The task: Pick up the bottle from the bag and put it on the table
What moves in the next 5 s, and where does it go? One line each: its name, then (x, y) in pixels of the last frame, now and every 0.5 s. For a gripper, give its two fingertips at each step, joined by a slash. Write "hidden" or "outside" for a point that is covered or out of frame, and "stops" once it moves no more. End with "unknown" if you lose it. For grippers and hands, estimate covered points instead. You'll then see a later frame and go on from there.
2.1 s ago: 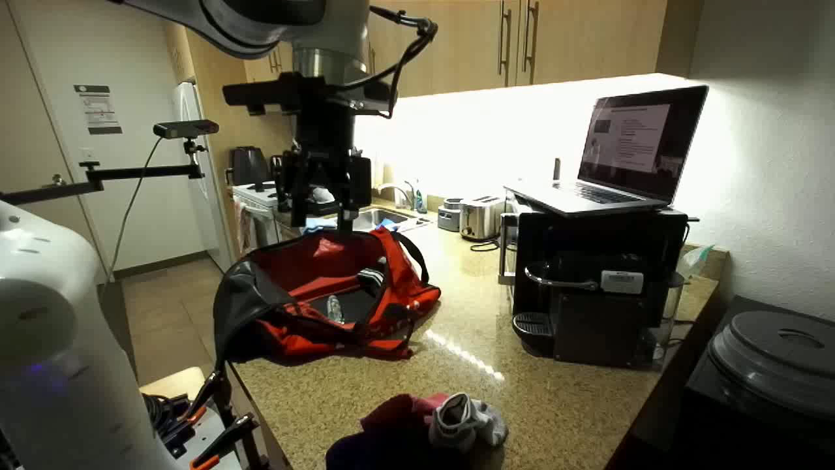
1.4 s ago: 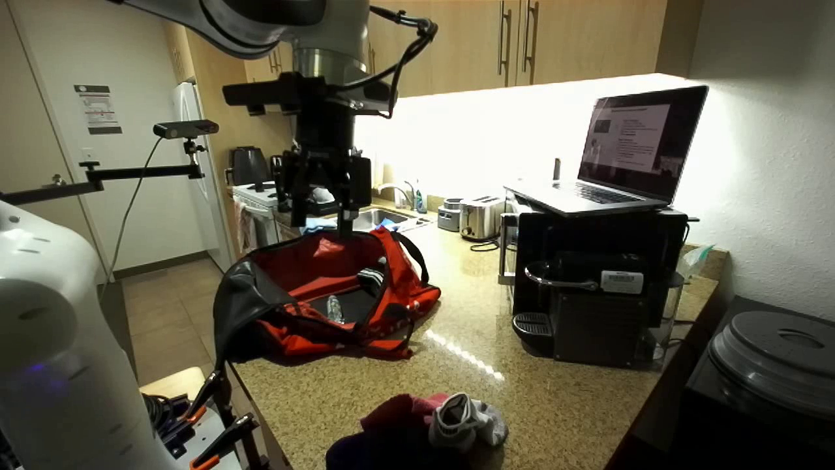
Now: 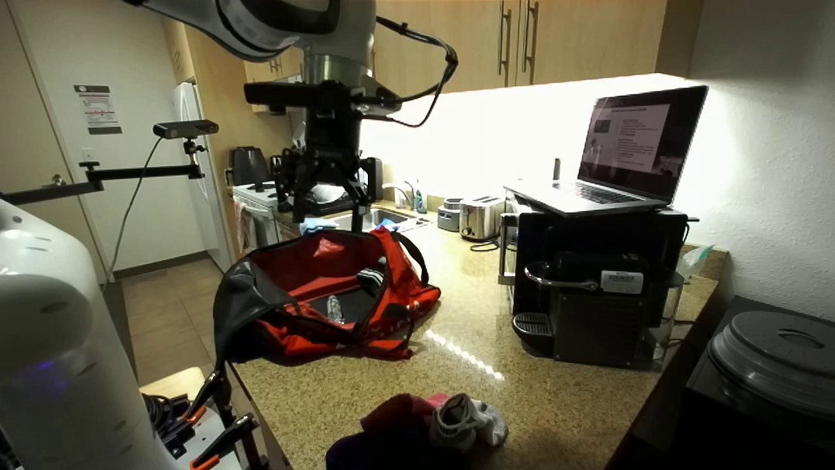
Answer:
gripper: (354, 231)/(302, 224) (364, 230)/(305, 222) (371, 231)/(312, 222) (371, 231)/(312, 222) (371, 231)/(312, 222) (371, 231)/(312, 222) (377, 224)/(321, 215) (406, 210)/(359, 203) (421, 200)/(381, 194) (423, 194)/(386, 186) (423, 194)/(386, 187)

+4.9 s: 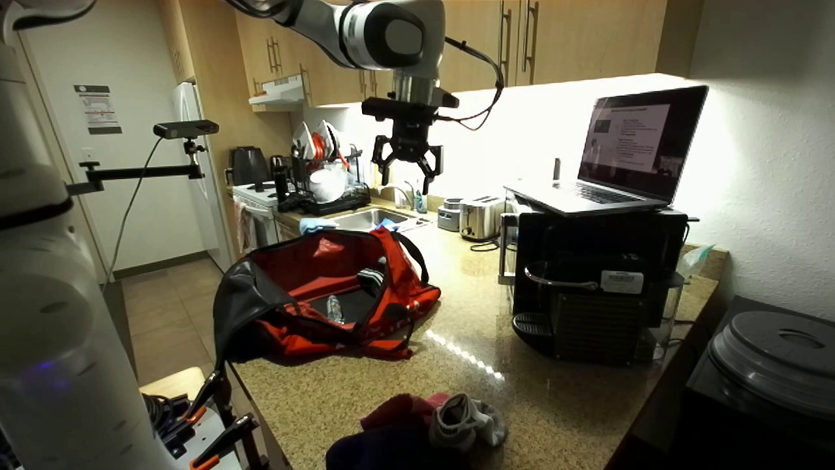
gripper: (423, 194)/(386, 187) (423, 194)/(386, 187) (423, 194)/(386, 187) (418, 196)/(382, 189) (402, 222)/(370, 213) (395, 247)/(365, 237) (386, 254)/(357, 241) (397, 256)/(367, 244) (403, 263)/(371, 249) (377, 269)/(346, 257) (363, 277)/(332, 266)

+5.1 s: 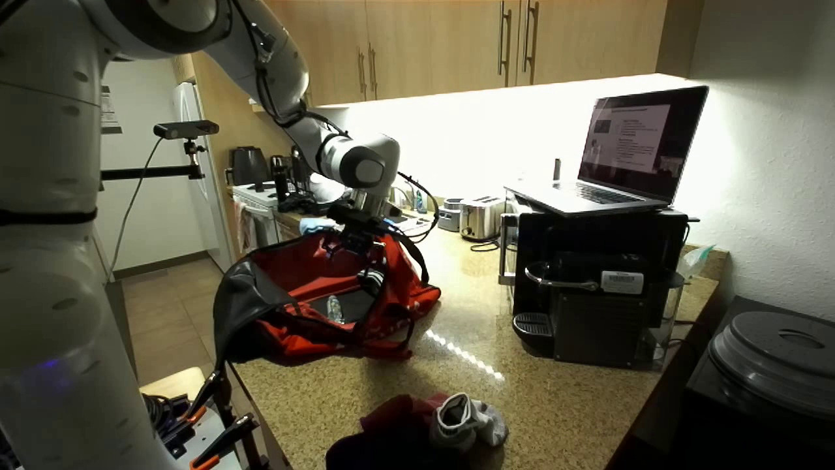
gripper: (363, 279)/(331, 268) (370, 293)/(336, 283) (382, 297)/(347, 289) (385, 293)/(349, 285) (385, 293)/(349, 285) (385, 294)/(349, 286) (380, 291)/(346, 283) (371, 292)/(340, 283) (369, 302)/(340, 292) (375, 306)/(346, 296) (365, 301)/(335, 291)

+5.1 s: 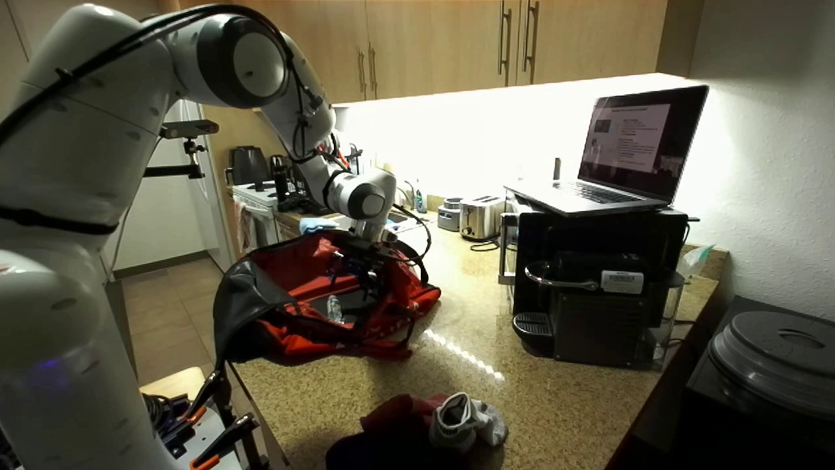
gripper: (363, 300)/(333, 291) (353, 295)/(322, 286) (350, 295)/(320, 287) (349, 298)/(319, 291) (347, 299)/(316, 292) (344, 298)/(313, 291) (344, 298)/(313, 291) (344, 298)/(313, 291) (345, 298)/(315, 291) (347, 302)/(316, 295) (347, 307)/(316, 302)

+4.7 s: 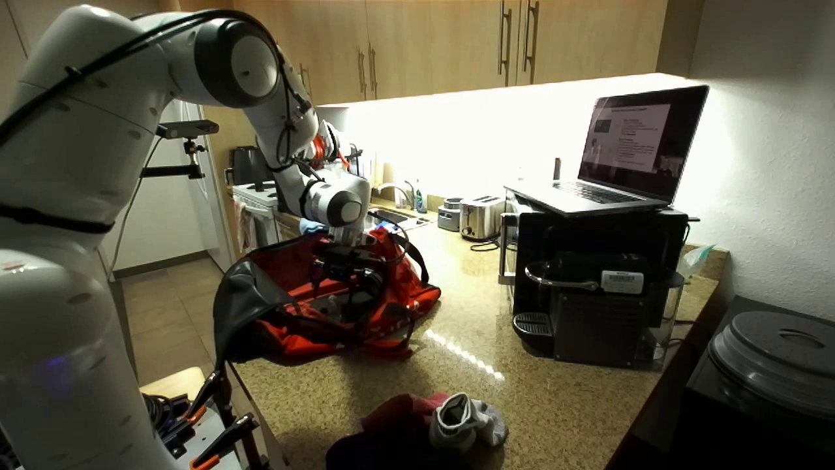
small clear plastic bottle: (334, 311) (333, 310) (332, 310) (331, 309) (324, 306) (317, 303) (314, 295) (312, 287) (313, 284) stops
gripper: (348, 304)/(317, 298) (347, 309)/(315, 304) (344, 312)/(317, 308) (336, 318)/(323, 316) (328, 316)/(317, 314) (320, 315)/(308, 313) (317, 310)/(304, 308) (317, 303)/(304, 300) (321, 295)/(309, 292) (322, 290)/(310, 286) (321, 284)/(309, 280)

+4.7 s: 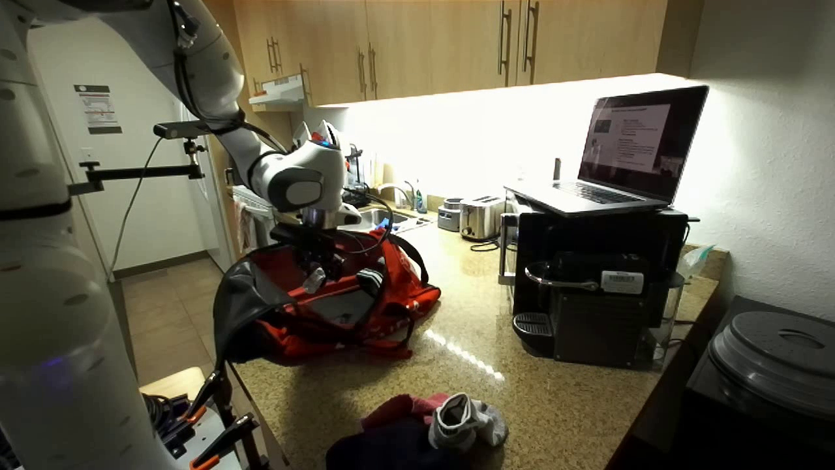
small clear plastic bottle: (314, 279) (316, 277) (317, 275) (319, 273) (324, 273) (328, 272) (346, 274) (370, 278) (393, 283) (411, 289) (422, 300)
gripper: (322, 289)/(311, 285) (318, 281)/(307, 276) (321, 280)/(311, 274) (327, 283)/(318, 277) (329, 284)/(321, 278) (331, 284)/(322, 278) (349, 283)/(341, 277) (374, 292)/(366, 286) (395, 297)/(388, 290) (412, 302)/(405, 295) (427, 311)/(421, 304)

